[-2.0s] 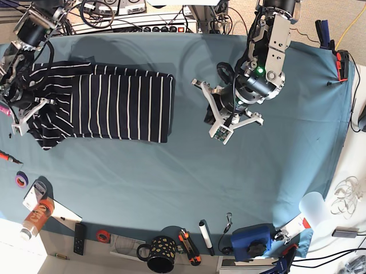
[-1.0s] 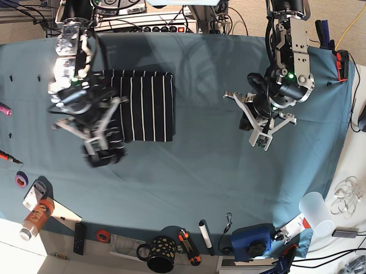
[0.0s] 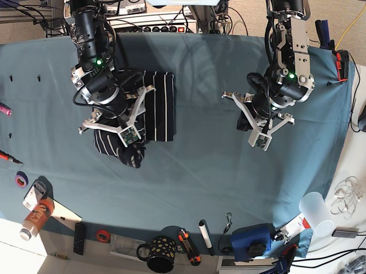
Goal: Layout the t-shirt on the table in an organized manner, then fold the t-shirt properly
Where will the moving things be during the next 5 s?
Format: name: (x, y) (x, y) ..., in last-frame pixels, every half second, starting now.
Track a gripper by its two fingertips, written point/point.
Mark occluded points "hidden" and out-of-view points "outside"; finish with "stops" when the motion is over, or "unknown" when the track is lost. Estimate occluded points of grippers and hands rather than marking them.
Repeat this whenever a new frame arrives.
robot's left gripper: (242, 131)/(241, 130) (242, 131)/(241, 131) (241, 132)/(241, 132) (241, 132)/(240, 132) (241, 135)/(240, 135) (241, 135)/(240, 135) (241, 131)/(240, 130) (241, 131)/(240, 131) (241, 135)/(240, 134) (241, 135)/(240, 134) (223, 134)/(223, 133)
robot's right gripper: (135, 122)/(122, 129) (142, 120)/(129, 127) (167, 124)/(155, 133) (125, 143)/(114, 147) (125, 100)/(115, 104) (175, 98)/(165, 105) (125, 130)/(114, 135) (141, 143)/(131, 146) (166, 128)/(157, 134) (184, 138)/(176, 144) (127, 119)/(127, 119)

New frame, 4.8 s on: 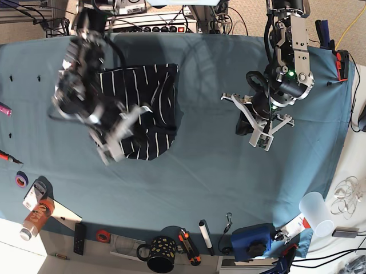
robot's left gripper: (241, 135)/(240, 135) (183, 117)/(183, 116) (161, 120)/(160, 120) (157, 121)/(156, 121) (151, 123)/(151, 122) (160, 93)/(160, 92) (166, 116)/(165, 115) (225, 115)/(225, 114) (280, 70)/(279, 70) (302, 17)/(301, 17) outside
robot's right gripper: (147, 136)/(147, 136) (129, 110)/(128, 110) (114, 122)/(113, 122) (124, 122)/(124, 122) (122, 125)/(122, 125) (121, 102)/(121, 102) (106, 116)/(106, 116) (92, 93)/(91, 93) (97, 46)/(97, 46) (101, 5)/(101, 5) outside

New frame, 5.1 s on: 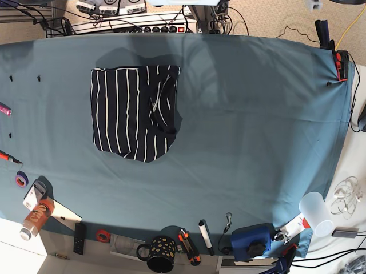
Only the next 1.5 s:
robot's right gripper: outside outside outside (129, 15)/(129, 15)

